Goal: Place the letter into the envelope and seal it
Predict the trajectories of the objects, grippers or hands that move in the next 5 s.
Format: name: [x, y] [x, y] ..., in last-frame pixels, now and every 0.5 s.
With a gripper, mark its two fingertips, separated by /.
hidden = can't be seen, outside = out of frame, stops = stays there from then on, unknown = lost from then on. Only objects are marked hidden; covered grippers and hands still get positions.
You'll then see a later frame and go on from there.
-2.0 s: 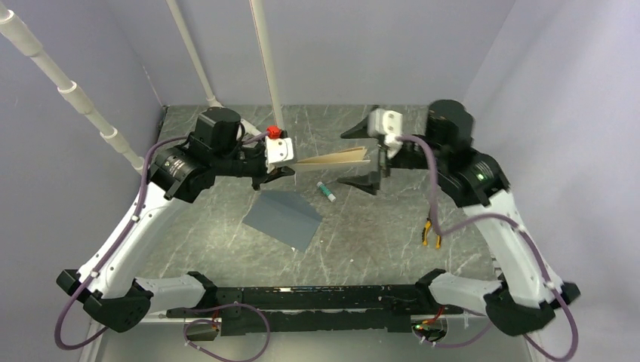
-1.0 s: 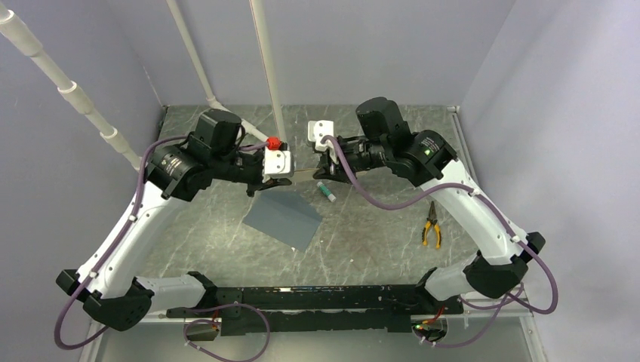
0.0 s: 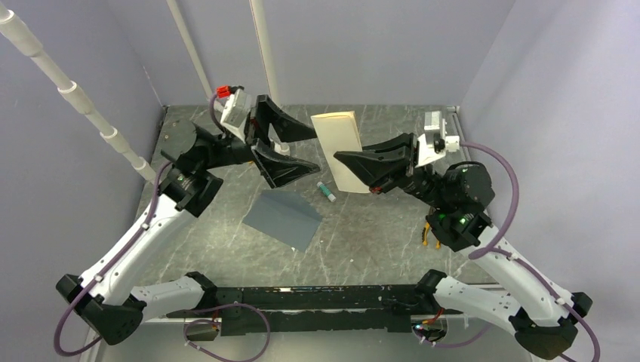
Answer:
folded cream letter: [340, 152] [333, 151] [329, 160] [327, 170] [328, 170] [319, 181] [307, 177] [300, 176] [308, 186] [313, 197] [314, 206]
grey-blue envelope: [284, 218] [284, 218] [284, 218] [284, 218] [284, 218] [284, 218] [284, 218] [285, 218] [292, 217] [298, 220] [297, 223]
robot's left gripper: [319, 133]/[319, 165] [320, 138]/[318, 152] [323, 145]/[323, 145] [326, 157]/[326, 157] [320, 143]/[325, 159] [259, 218]/[281, 212] [253, 237]/[273, 227] [257, 231]/[272, 220] [255, 225]/[267, 216] [270, 212]/[283, 206] [262, 230]/[277, 223]
robot's right gripper: [336, 151]/[336, 150] [326, 149]/[326, 148] [320, 162]/[321, 157] [324, 182]/[326, 173] [322, 172]/[322, 171] [311, 188]/[311, 188] [307, 180]/[307, 180] [295, 179]/[295, 179] [300, 184]/[300, 183] [307, 201]/[307, 200] [312, 206]/[313, 206]

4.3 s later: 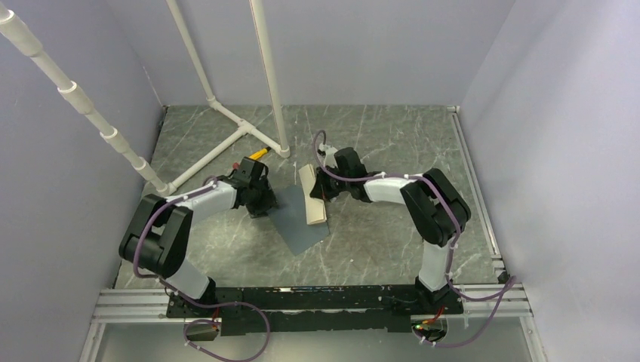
folded cream letter: [313, 194] [314, 202] [314, 209] [316, 212] [317, 215] [315, 217] [312, 218] [312, 221] [313, 224] stops
grey-blue envelope: [298, 219] [297, 222] [299, 224] [303, 225] [305, 225] [305, 225] [303, 228] stops
robot's left gripper: [266, 214]/[278, 208] [265, 219]/[280, 212] [269, 241]/[281, 233] [276, 239]/[283, 234] [278, 238]/[283, 233] [280, 231]/[284, 227] [276, 225]/[284, 218] [274, 216]/[279, 213] [280, 210]/[281, 209] stops
robot's right gripper: [310, 195]/[311, 195] [311, 205]/[311, 205] [310, 208]/[310, 208] [312, 214]/[312, 214] [316, 216]/[316, 216] [311, 217]/[312, 218] [306, 218]/[306, 218] [308, 222]/[309, 222] [310, 222]/[310, 223] [312, 226]/[312, 226] [309, 228]/[310, 228]

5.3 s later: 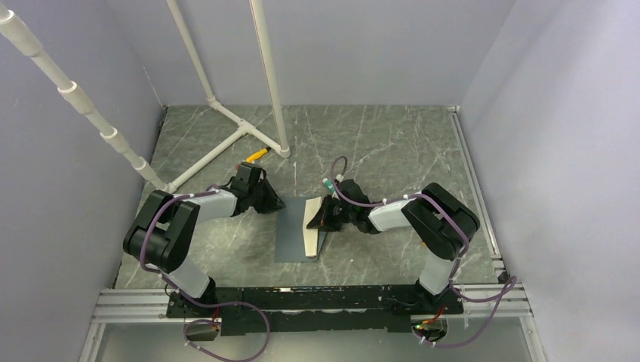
robot's left gripper: [281, 206]/[283, 205] [280, 206]/[285, 204] [268, 210]/[286, 201] [269, 223]/[282, 216] [275, 218]/[285, 211] [272, 218]/[283, 212] [276, 213]/[285, 209] stops

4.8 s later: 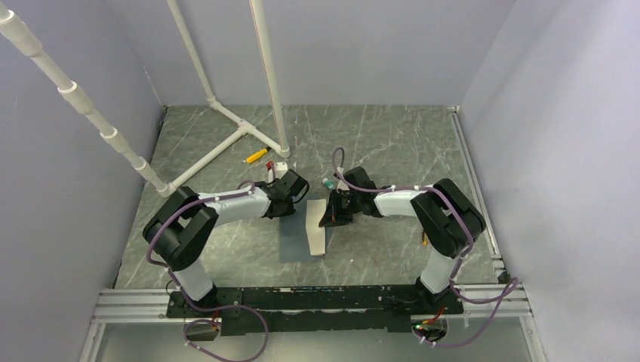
robot's left gripper: [277, 213]/[284, 213] [278, 212]/[285, 211] [277, 210]/[287, 208] [269, 220]/[286, 214] [270, 229]/[288, 222] [276, 231]/[291, 224] [288, 228]/[299, 223] [288, 228]/[299, 223] [279, 229]/[292, 223] [250, 218]/[274, 209] [245, 209]/[269, 199]
robot's right gripper: [320, 226]/[320, 226] [313, 224]/[313, 224] [309, 224]/[310, 224] [312, 220]/[320, 221] [311, 221]/[324, 221] [321, 223]/[327, 223] [317, 223]/[321, 224] [311, 223]/[316, 224] [320, 214]/[326, 215] [334, 192]/[353, 189] [334, 193]/[344, 189]

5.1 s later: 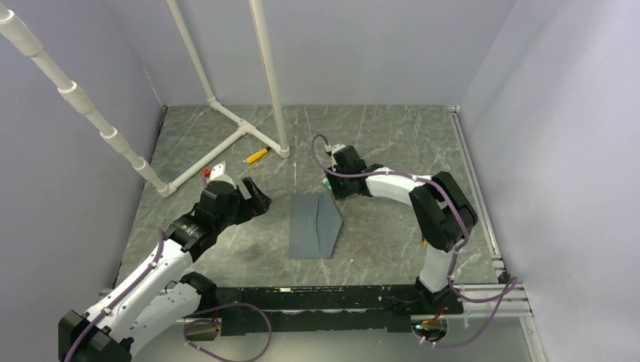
green glue stick: [331, 187] [333, 183] [313, 193] [312, 195] [309, 201] [308, 202] [310, 200] [315, 180] [314, 172] [315, 176] [293, 167]
white glue cap: hidden hidden hidden hidden hidden hidden [316, 202] [322, 181] hidden hidden hidden
robot's left gripper: [246, 209]/[269, 199] [261, 209]/[283, 202] [297, 185]/[313, 180] [303, 196]/[313, 192] [307, 198]/[312, 196] [307, 199]/[311, 197] [308, 198]/[311, 196] [312, 176]/[314, 173] [315, 169]/[316, 165] [313, 171]/[313, 167] [288, 162]/[288, 160]
robot's right gripper: [334, 194]/[343, 190] [336, 191]/[340, 189] [315, 197]/[318, 193] [315, 201]/[317, 196] [312, 205]/[314, 200] [312, 205]/[314, 200] [312, 199]/[325, 185] [323, 171]/[331, 175] [318, 169]/[319, 172] [320, 173]/[320, 174] [342, 159]/[342, 159]

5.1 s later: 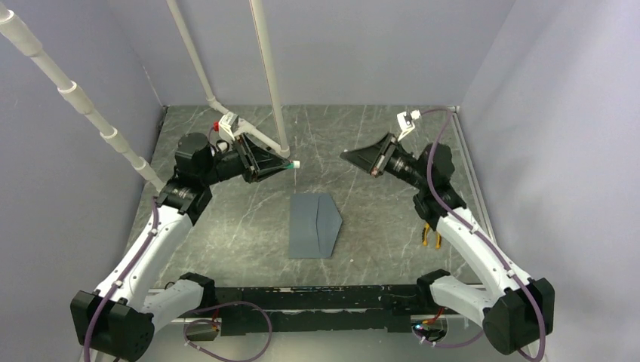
green glue stick: [289, 165] [287, 186] [295, 199] [295, 199] [298, 197] [309, 196] [311, 195] [308, 185] [302, 165] [302, 172] [301, 183]
robot's left gripper: [287, 164]/[288, 161] [286, 185]/[289, 183] [294, 198]/[298, 197] [293, 196]/[298, 195] [297, 196]/[301, 195] [309, 194]/[312, 194] [313, 196]/[315, 196] [310, 184]/[313, 184] [311, 164]/[314, 164] [310, 164]/[313, 166] [315, 186]/[316, 190]
robot's right gripper: [343, 153]/[344, 154] [370, 180]/[374, 181] [375, 201]/[379, 201] [368, 202]/[383, 202] [347, 183]/[365, 179] [315, 217]/[321, 199] [310, 205]/[313, 196] [307, 191]/[309, 187] [301, 177]/[303, 176] [301, 180]/[310, 175] [311, 169]/[323, 163]

